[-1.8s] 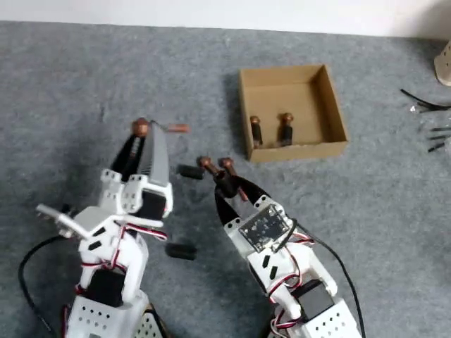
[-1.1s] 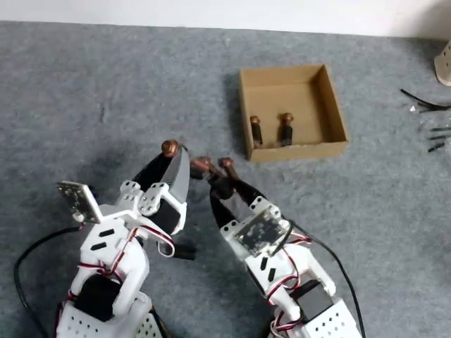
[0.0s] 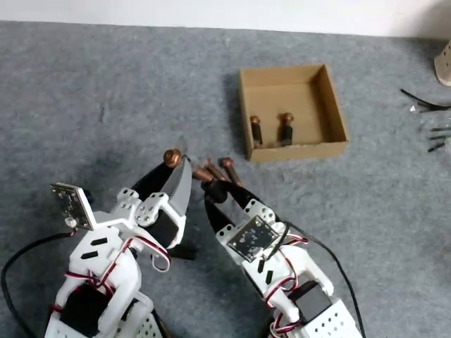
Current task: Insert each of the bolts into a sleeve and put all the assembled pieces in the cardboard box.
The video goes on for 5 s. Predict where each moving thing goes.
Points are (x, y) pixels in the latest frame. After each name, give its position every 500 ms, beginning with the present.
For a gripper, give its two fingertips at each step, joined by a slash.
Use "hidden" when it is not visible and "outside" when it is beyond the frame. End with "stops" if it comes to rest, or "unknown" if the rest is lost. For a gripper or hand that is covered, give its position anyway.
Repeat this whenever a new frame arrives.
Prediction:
copper bolt: (188, 167) (204, 188) (218, 196) (232, 189) (246, 182) (259, 167) (270, 124) (275, 116) hidden (267, 132) (267, 132)
black sleeve: (214, 190) (213, 192) (217, 195) (231, 188) (245, 181) (259, 167) (270, 123) (275, 115) hidden (267, 134) (267, 134)
left gripper: (178, 158)/(185, 156) (193, 176)/(202, 173) (202, 181)/(231, 187) (181, 171)/(201, 175) (160, 162)/(171, 163) (143, 154)/(147, 154) (143, 154)/(147, 154) (143, 154)/(147, 154) (142, 154)/(145, 154) (134, 154)/(138, 154) (133, 154)/(136, 154)
right gripper: (206, 196)/(221, 181) (205, 199)/(221, 184) (207, 199)/(223, 184) (222, 191)/(236, 178) (236, 182)/(250, 172) (250, 167)/(263, 160) (264, 125)/(277, 123) (266, 120)/(281, 119) (250, 142)/(270, 138) (220, 195)/(239, 183) (219, 191)/(238, 180)

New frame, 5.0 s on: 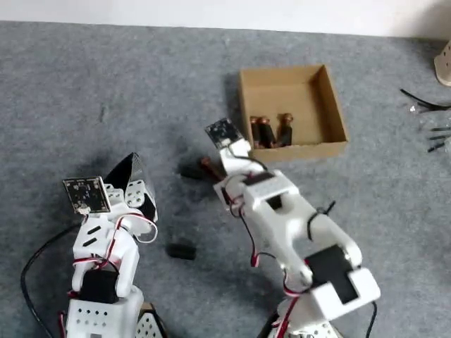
copper bolt: (217, 174) (219, 175) (218, 187) (211, 211) (205, 227) stops
black sleeve: (191, 172) (191, 172) (191, 172) (191, 172) (191, 172) hidden hidden hidden (252, 189) (261, 182) (262, 180)
left gripper: (133, 154)/(136, 154) (133, 154)/(136, 154) (133, 154)/(136, 154) (133, 154)/(136, 154) (133, 154)/(136, 154) (133, 154)/(136, 154) (133, 154)/(136, 154) (153, 162)/(157, 162) (177, 172)/(181, 173) (206, 190)/(210, 191) (214, 200)/(224, 205)
right gripper: (220, 190)/(238, 180) (221, 188)/(239, 178) (220, 198)/(238, 187) (216, 221)/(235, 208) (212, 230)/(230, 215) (188, 199)/(203, 182) (178, 187)/(194, 168) (202, 191)/(216, 173) (230, 197)/(243, 181) (252, 192)/(266, 177) (253, 190)/(266, 175)

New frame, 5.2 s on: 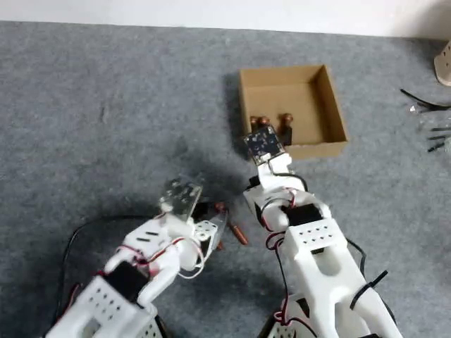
copper bolt: (231, 223) (231, 223) (230, 224) (224, 218) (211, 203) (198, 188) (191, 171) (183, 152) (201, 163) (208, 167) (206, 168)
black sleeve: (262, 179) (273, 175) (273, 175) (270, 177) (263, 182) (256, 188) (234, 193) (228, 195) stops
left gripper: (217, 204)/(228, 210) (217, 220)/(233, 220) (219, 220)/(232, 219) (216, 213)/(227, 212) (205, 197)/(214, 196) (194, 180)/(201, 180) (188, 161)/(196, 160) (179, 144)/(188, 141) (196, 153)/(204, 151) (203, 157)/(212, 155) (201, 158)/(210, 156)
right gripper: (253, 189)/(266, 175) (263, 185)/(277, 171) (263, 185)/(277, 171) (260, 186)/(274, 173) (253, 188)/(267, 176) (246, 190)/(260, 180) (224, 194)/(238, 182) (217, 196)/(231, 183) (216, 197)/(231, 184) stops

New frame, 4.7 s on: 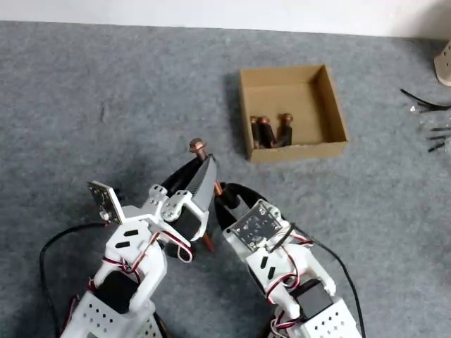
copper bolt: (207, 166) (206, 169) (205, 173) (212, 180) (221, 189) (232, 192) (245, 189) (258, 178) (272, 130) (280, 109) hidden
black sleeve: (228, 196) (224, 198) (221, 200) (222, 198) (223, 194) (232, 192) (244, 189) (257, 178) (272, 129) (280, 107) hidden
left gripper: (202, 156)/(211, 154) (200, 160)/(210, 157) (198, 163)/(208, 161) (203, 168)/(222, 169) (208, 174)/(241, 179) (197, 172)/(227, 177) (175, 164)/(191, 167) (158, 158)/(161, 158) (158, 158)/(161, 158) (158, 158)/(161, 158) (153, 157)/(156, 157)
right gripper: (216, 198)/(231, 184) (213, 200)/(228, 186) (211, 203)/(225, 188) (212, 201)/(227, 187) (215, 198)/(230, 185) (223, 194)/(238, 181) (234, 188)/(249, 178) (247, 175)/(261, 167) (264, 131)/(278, 127) (273, 112)/(287, 110) (269, 127)/(293, 123)

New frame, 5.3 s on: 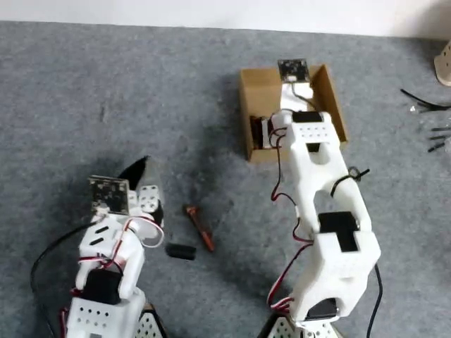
black sleeve: (181, 251) (181, 251) (181, 251) hidden hidden hidden hidden hidden (237, 196) (244, 191) (251, 185)
left gripper: (147, 156)/(151, 156) (133, 154)/(137, 154) (118, 152)/(121, 152) (100, 153)/(104, 153) (96, 152)/(100, 152) (93, 152)/(96, 152) (91, 150)/(94, 150) (106, 148)/(111, 148) (142, 152)/(149, 153) (163, 173)/(174, 174) (181, 198)/(196, 200)
right gripper: (266, 135)/(300, 129) (218, 198)/(242, 185) (184, 246)/(201, 227) (171, 273)/(183, 248) (172, 270)/(182, 247) (174, 266)/(182, 246) (176, 264)/(183, 246) (189, 253)/(198, 235) (223, 215)/(234, 198) (236, 203)/(247, 186) (244, 198)/(256, 181)

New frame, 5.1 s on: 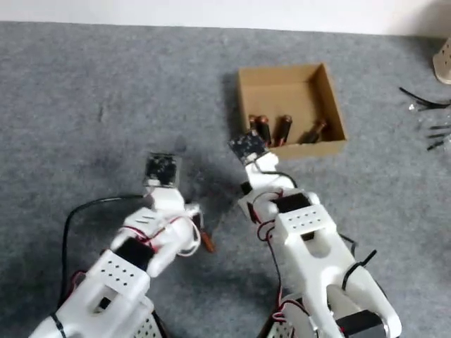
copper bolt: (200, 228) (200, 228) (200, 228) (200, 228) (200, 228) (200, 228) (199, 228) (198, 229) (193, 187) (188, 151) (185, 140)
black sleeve: (253, 184) (253, 184) (253, 185) (253, 185) (253, 185) (253, 185) (253, 185) (253, 185) (241, 180) (230, 178) (224, 184)
left gripper: (185, 204)/(201, 205) (186, 208)/(207, 210) (187, 213)/(213, 215) (189, 218)/(218, 220) (186, 223)/(213, 223) (189, 228)/(208, 225) (191, 228)/(205, 224) (192, 227)/(202, 224) (187, 178)/(196, 176) (182, 136)/(190, 135) (177, 123)/(186, 120)
right gripper: (245, 196)/(257, 180) (245, 197)/(257, 180) (245, 197)/(257, 180) (245, 198)/(256, 181) (245, 198)/(256, 181) (245, 198)/(256, 181) (245, 198)/(256, 181) (245, 198)/(256, 181) (233, 190)/(246, 176) (222, 184)/(237, 173) (216, 190)/(231, 178)

